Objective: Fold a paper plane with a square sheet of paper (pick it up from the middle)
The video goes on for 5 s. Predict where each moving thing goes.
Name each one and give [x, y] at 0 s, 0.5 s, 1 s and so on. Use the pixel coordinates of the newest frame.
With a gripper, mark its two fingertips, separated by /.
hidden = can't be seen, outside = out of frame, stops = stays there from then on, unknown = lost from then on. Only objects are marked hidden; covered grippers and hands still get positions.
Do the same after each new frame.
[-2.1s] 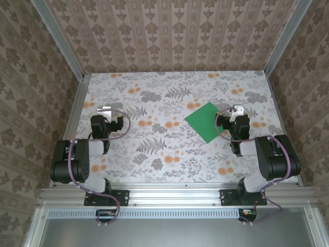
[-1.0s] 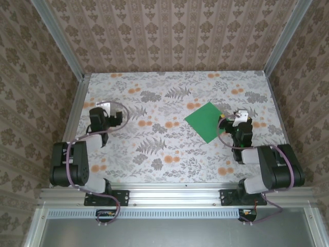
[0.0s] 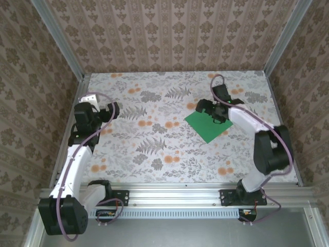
green paper sheet: [209, 122] [202, 128] [195, 135] [191, 138] [191, 138] [191, 138] [191, 138] [190, 138] [188, 138] [174, 134] [170, 137]
robot's left gripper: [95, 108]/[113, 104] [97, 111]/[115, 107] [105, 114]/[121, 108] [120, 119]/[137, 115] [121, 120]/[138, 117] [122, 121]/[138, 118] [122, 122]/[138, 118] [122, 122]/[138, 118] [123, 122]/[140, 118] [132, 128]/[145, 122] [137, 130]/[149, 124]
robot's right gripper: [200, 109]/[216, 116] [191, 112]/[206, 118] [173, 130]/[189, 131] [179, 124]/[197, 127] [186, 132]/[203, 137] [183, 134]/[200, 138] [183, 134]/[198, 139] [184, 134]/[196, 139] [185, 135]/[193, 138] [172, 130]/[176, 132] [163, 126]/[166, 128]

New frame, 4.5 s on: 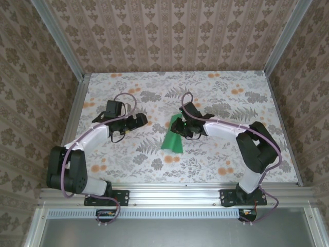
green paper sheet: [174, 134] [170, 137] [166, 139] stops
robot's left gripper: [132, 128]/[145, 122] [137, 130]/[149, 124] [144, 133]/[155, 129] [149, 134]/[157, 131] [151, 134]/[158, 131] [152, 134]/[158, 132] [153, 134]/[159, 132] [160, 139]/[162, 138] [163, 140]/[164, 140] stops
robot's right gripper: [172, 131]/[176, 132] [163, 126]/[166, 128] [167, 136]/[172, 138] [169, 137]/[174, 139] stops

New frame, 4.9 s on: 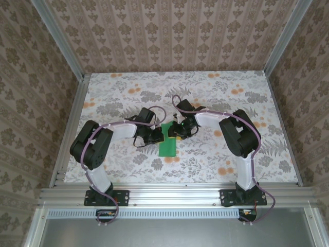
robot's right gripper: [170, 138]/[174, 139] [171, 138]/[174, 139] [170, 138]/[175, 139] [170, 138]/[175, 139] [169, 137]/[175, 139] [176, 131]/[180, 132] [169, 138]/[170, 138] [172, 141]/[173, 141] [173, 144]/[174, 145] [171, 148]/[173, 148] [171, 152]/[173, 152]

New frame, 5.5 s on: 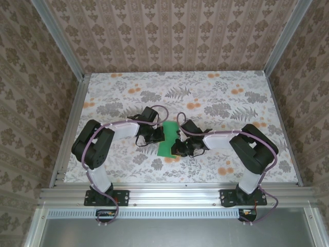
robot's right gripper: [171, 155]/[173, 155] [172, 153]/[174, 154] [170, 134]/[172, 135] [175, 132]/[176, 133] [174, 127]/[175, 128] [174, 124]/[175, 125] [175, 124]/[176, 125] [176, 123]/[177, 123] [175, 122]/[177, 123] [174, 131]/[175, 131] [175, 130]/[176, 130]

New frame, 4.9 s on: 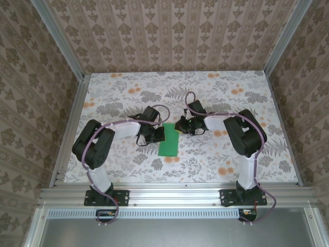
robot's left gripper: [162, 141]/[162, 141] [168, 139]/[170, 138] [179, 142]/[179, 142] [177, 145]/[177, 144] [177, 151]/[177, 151] [175, 160]/[175, 160] [176, 145]/[176, 145] [173, 152]/[173, 152] stops
robot's right gripper: [175, 130]/[176, 130] [175, 130]/[175, 130] [175, 129]/[175, 130] [175, 129]/[175, 130] [175, 129]/[175, 129] [174, 129]/[175, 129] [174, 129]/[175, 129] [174, 128]/[176, 129] [174, 140]/[174, 140] [174, 139]/[174, 139] [173, 133]/[174, 133]

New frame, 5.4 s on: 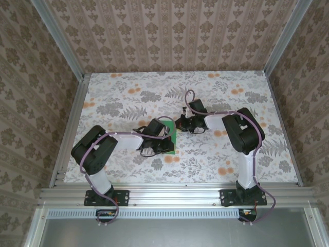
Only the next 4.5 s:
robot's left gripper: [173, 151]/[173, 151] [173, 151]/[173, 151] [171, 153]/[171, 153] [157, 138]/[164, 135] [150, 149]/[158, 145] [154, 153]/[161, 149] [159, 152]/[161, 150] [157, 151]/[157, 151] [157, 151]/[159, 150] [164, 146]/[168, 144]
robot's right gripper: [174, 128]/[174, 128] [174, 125]/[174, 125] [180, 120]/[181, 121] [175, 129]/[179, 130] [174, 131]/[177, 132] [175, 131]/[178, 132] [175, 131]/[178, 132] [173, 133]/[176, 134] [172, 141]/[174, 141] [173, 142]/[175, 142]

